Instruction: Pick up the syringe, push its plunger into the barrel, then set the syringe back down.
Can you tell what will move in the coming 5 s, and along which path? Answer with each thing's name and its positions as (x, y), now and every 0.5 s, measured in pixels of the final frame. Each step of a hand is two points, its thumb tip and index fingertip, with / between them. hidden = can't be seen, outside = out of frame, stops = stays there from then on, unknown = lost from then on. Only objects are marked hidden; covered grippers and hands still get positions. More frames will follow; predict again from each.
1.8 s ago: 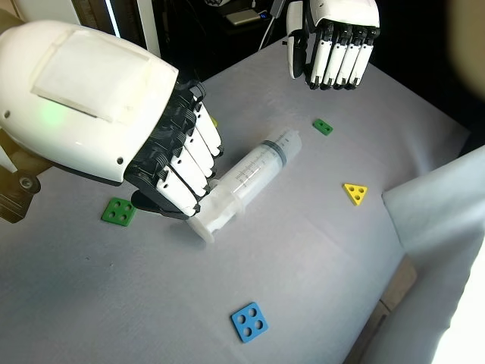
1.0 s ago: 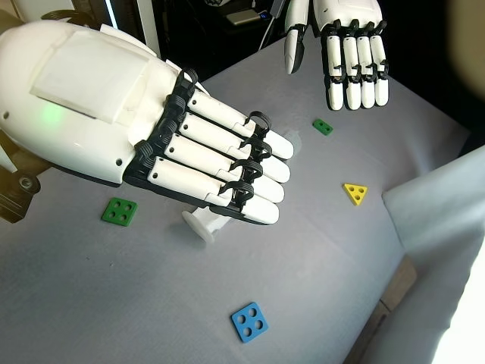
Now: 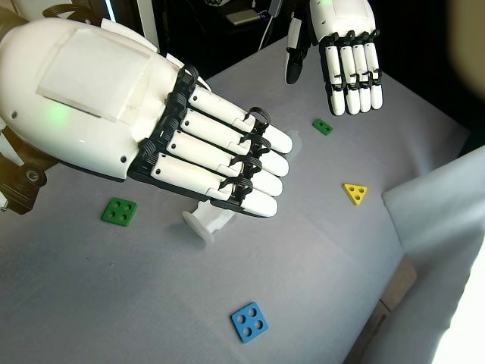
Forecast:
translucent plastic syringe: (247, 184) (247, 184) (247, 184) (247, 184) (247, 184) (247, 184) (247, 184) (247, 184) (247, 184) (242, 178) (239, 171)
left robot hand: (210, 95)/(290, 146) (203, 92)/(289, 143) (197, 89)/(288, 141) (197, 89)/(286, 143) (197, 89)/(286, 143) (197, 89)/(285, 143) (197, 89)/(285, 143) (197, 89)/(284, 144) (197, 89)/(284, 145) (197, 90)/(283, 146) (196, 89)/(275, 155)
right robot hand: (290, 83)/(338, 115) (276, 95)/(319, 132) (262, 109)/(302, 149) (252, 127)/(292, 165) (248, 135)/(283, 174) (243, 143)/(275, 184) (238, 151)/(267, 192) (235, 156)/(265, 199) (236, 157)/(266, 203) (235, 156)/(262, 189) (232, 153)/(263, 182)

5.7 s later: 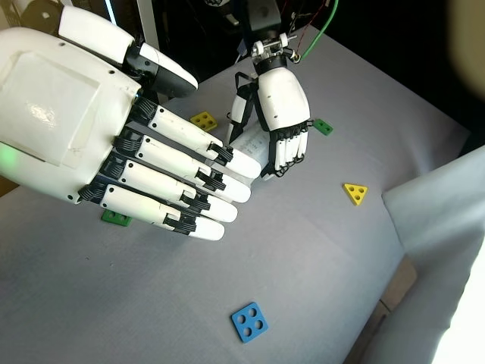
translucent plastic syringe: (237, 161) (241, 158) (242, 153) (248, 150) (257, 148) (266, 144) (268, 141) (261, 143) (254, 143) (239, 145) (241, 150)
left robot hand: (196, 87)/(259, 171) (186, 130)/(223, 234) (184, 129)/(217, 233) (196, 115)/(229, 215) (210, 101)/(244, 197) (224, 92)/(258, 180) (228, 92)/(262, 174) (208, 99)/(245, 189) (188, 135)/(230, 232) (194, 125)/(260, 196) (193, 120)/(264, 180)
right robot hand: (229, 146)/(266, 177) (232, 138)/(270, 173) (235, 130)/(274, 169) (240, 129)/(279, 167) (245, 130)/(284, 166) (248, 131)/(287, 165) (247, 131)/(286, 166) (242, 126)/(281, 168) (240, 126)/(278, 170) (233, 130)/(262, 172) (233, 135)/(260, 176)

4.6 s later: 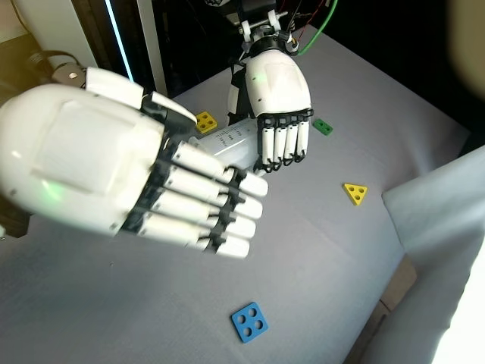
translucent plastic syringe: (236, 145) (242, 151) (248, 157) (252, 165) (255, 175) stops
left robot hand: (196, 123)/(266, 189) (193, 119)/(264, 177) (190, 115)/(262, 166) (189, 113)/(260, 161) (189, 113)/(260, 160) (193, 121)/(258, 147) (195, 142)/(249, 129) (174, 182)/(216, 127) (155, 172)/(194, 124) (187, 118)/(219, 81) (206, 111)/(236, 72)
right robot hand: (232, 130)/(258, 173) (234, 137)/(261, 177) (236, 143)/(263, 182) (235, 146)/(265, 189) (234, 146)/(266, 197) (231, 140)/(277, 199) (242, 135)/(292, 189) (284, 135)/(305, 151) (280, 102)/(295, 115) (285, 82)/(299, 92) (273, 53)/(281, 67)

